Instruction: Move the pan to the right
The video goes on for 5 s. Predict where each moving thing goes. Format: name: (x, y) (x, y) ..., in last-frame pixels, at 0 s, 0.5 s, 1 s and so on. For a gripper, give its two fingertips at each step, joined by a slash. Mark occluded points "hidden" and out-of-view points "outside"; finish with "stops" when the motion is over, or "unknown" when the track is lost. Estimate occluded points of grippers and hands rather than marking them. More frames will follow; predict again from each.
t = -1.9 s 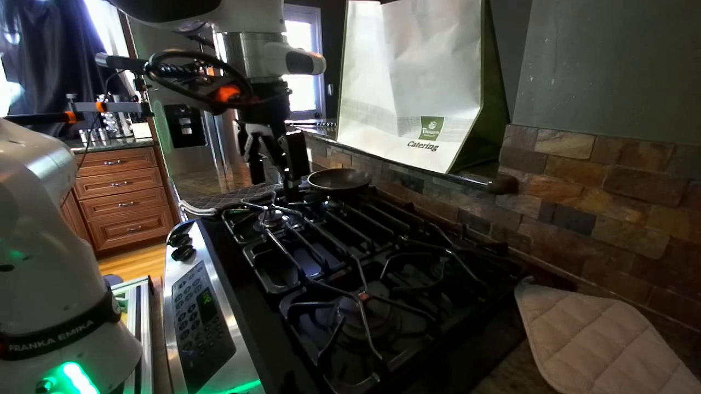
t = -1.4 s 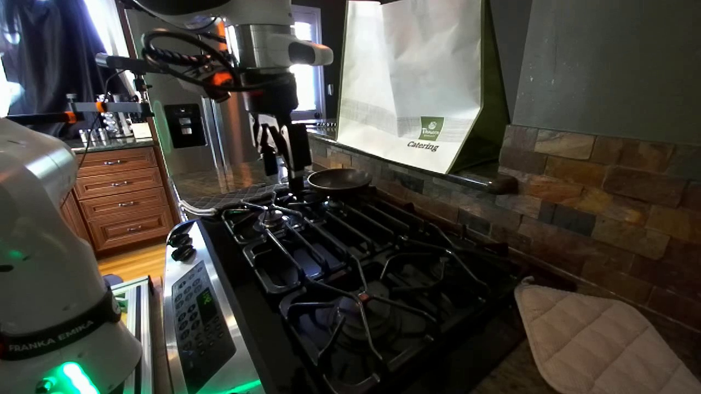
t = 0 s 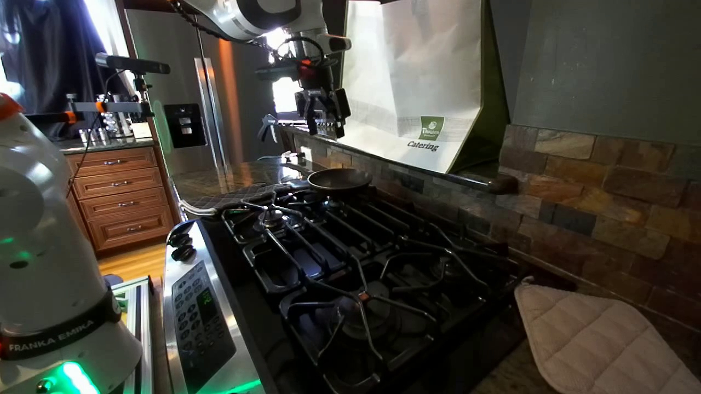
gripper: (341, 137)/(316, 135) (329, 135)/(301, 136) (332, 131)/(302, 133) (328, 118)/(297, 125) (322, 121)/(295, 130) (322, 121)/(295, 130) (304, 133)/(282, 143) (305, 148)/(286, 159) (307, 152)/(289, 162) (311, 157)/(295, 167) (313, 161)/(299, 171)

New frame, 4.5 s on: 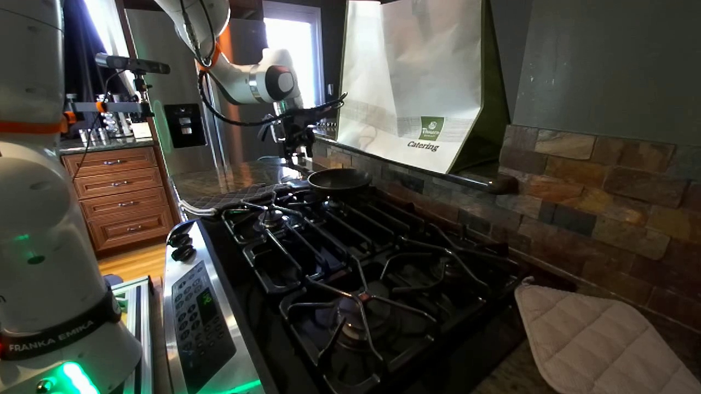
gripper: (310, 157)/(294, 167) (313, 160)/(300, 171) (311, 165)/(298, 172) (310, 169)/(299, 174) (306, 174)/(301, 176) (303, 176)/(302, 176) (303, 176)/(303, 176) (304, 176)/(301, 177) (309, 173)/(297, 177) (313, 172)/(297, 177) (310, 177)/(303, 179)

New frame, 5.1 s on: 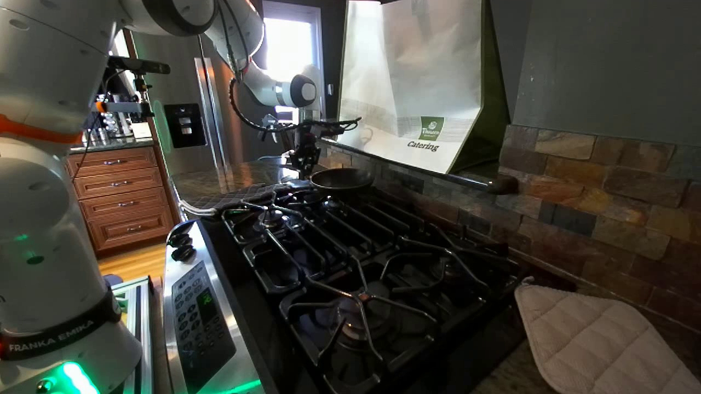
black frying pan: (336, 180) (336, 180) (337, 182) (338, 184) (341, 186) (345, 189) (347, 191) (350, 193) (357, 198) (360, 203) (362, 205)
gripper: (310, 177)/(303, 179) (309, 178)/(302, 180) (309, 179)/(302, 181) (310, 180)/(303, 182) (316, 183)/(308, 185) (321, 185)/(313, 186) (322, 189)/(314, 191) (325, 189)/(316, 190) (335, 192)/(325, 194) stops

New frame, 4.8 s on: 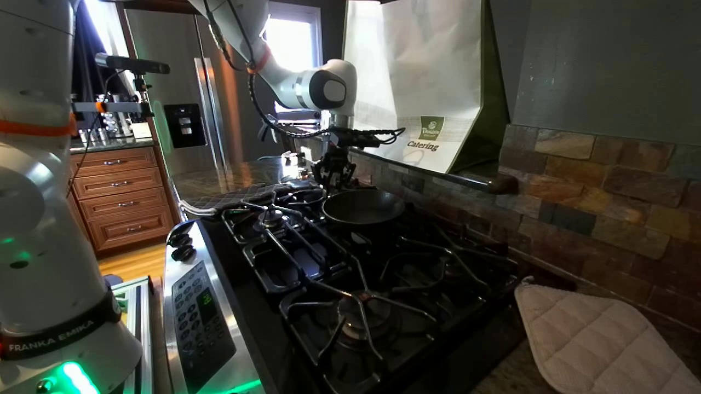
black frying pan: (360, 205) (365, 206) (375, 211) (386, 218) (389, 221) (401, 228) (416, 232) (426, 234) (434, 238) (440, 241) (441, 242)
gripper: (338, 197)/(327, 197) (339, 197)/(329, 198) (347, 203)/(337, 204) (354, 212)/(344, 214) (355, 212)/(345, 214) (368, 217)/(357, 219) (386, 213)/(376, 216) (393, 213)/(383, 217) (400, 216)/(390, 220) (403, 218)/(393, 222) (413, 210)/(392, 219)

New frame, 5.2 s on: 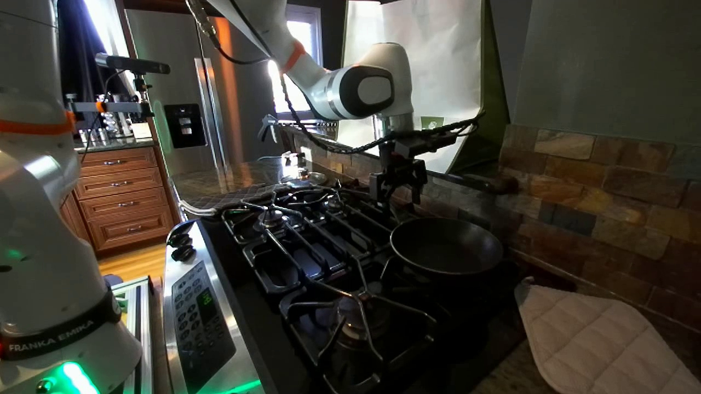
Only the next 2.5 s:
gripper: (416, 204)/(389, 216) (400, 203)/(369, 210) (385, 206)/(348, 205) (374, 201)/(336, 195) (368, 187)/(332, 179) (360, 182)/(328, 173)

